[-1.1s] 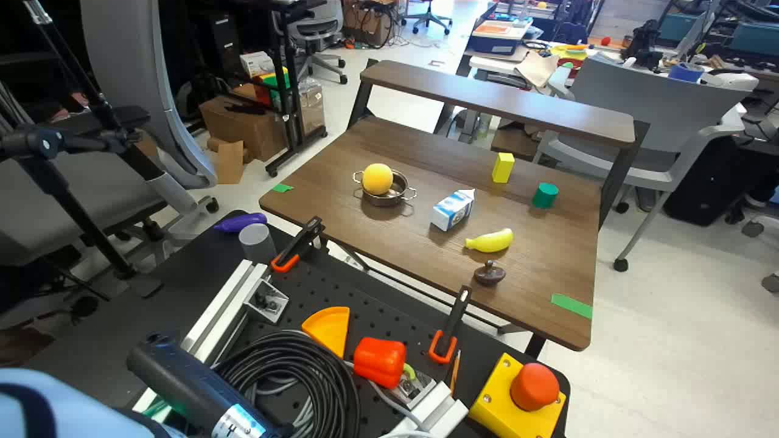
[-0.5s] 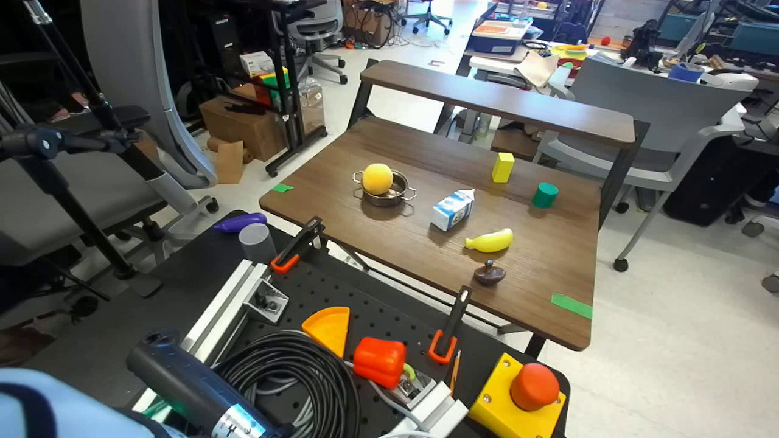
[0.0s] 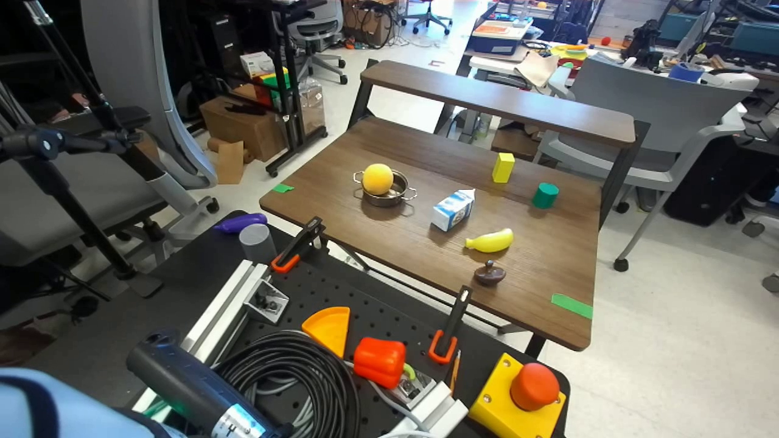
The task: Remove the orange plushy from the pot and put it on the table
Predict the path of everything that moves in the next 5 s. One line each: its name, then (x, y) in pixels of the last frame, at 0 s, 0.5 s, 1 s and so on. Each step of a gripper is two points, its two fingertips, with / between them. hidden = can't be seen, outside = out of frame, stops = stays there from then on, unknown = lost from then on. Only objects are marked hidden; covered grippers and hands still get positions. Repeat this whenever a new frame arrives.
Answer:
orange plushy: (377, 179) (377, 179) (377, 179) (377, 179) (377, 179) (377, 179) (378, 178) (381, 169) (397, 150) (432, 134) (467, 117)
gripper: outside (383, 60)/(324, 31) (398, 116)/(362, 88) (400, 144)/(373, 119) (405, 171)/(383, 148) (396, 188)/(375, 168) (388, 183)/(376, 172) (385, 177)/(381, 173) (401, 145)/(397, 141) (450, 114)/(448, 109) (471, 122)/(469, 117)

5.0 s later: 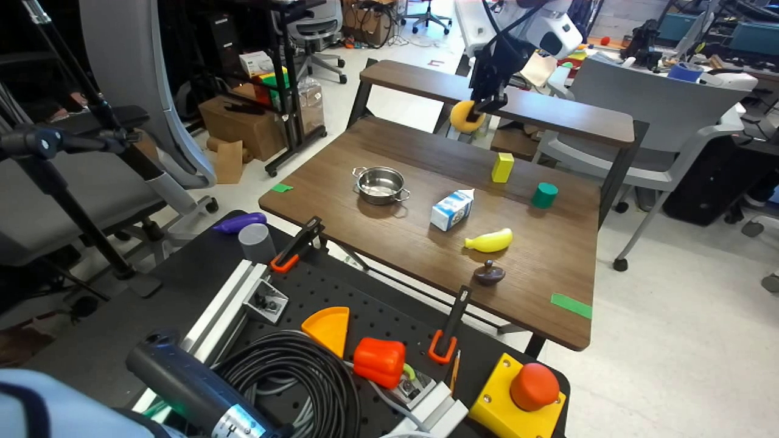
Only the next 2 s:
orange plushy: (467, 117) (466, 143) (464, 169) stops
gripper: (471, 122)/(469, 117) (466, 158)/(465, 153) (468, 174)/(466, 166) (469, 171)/(462, 153) (459, 153)/(446, 131)

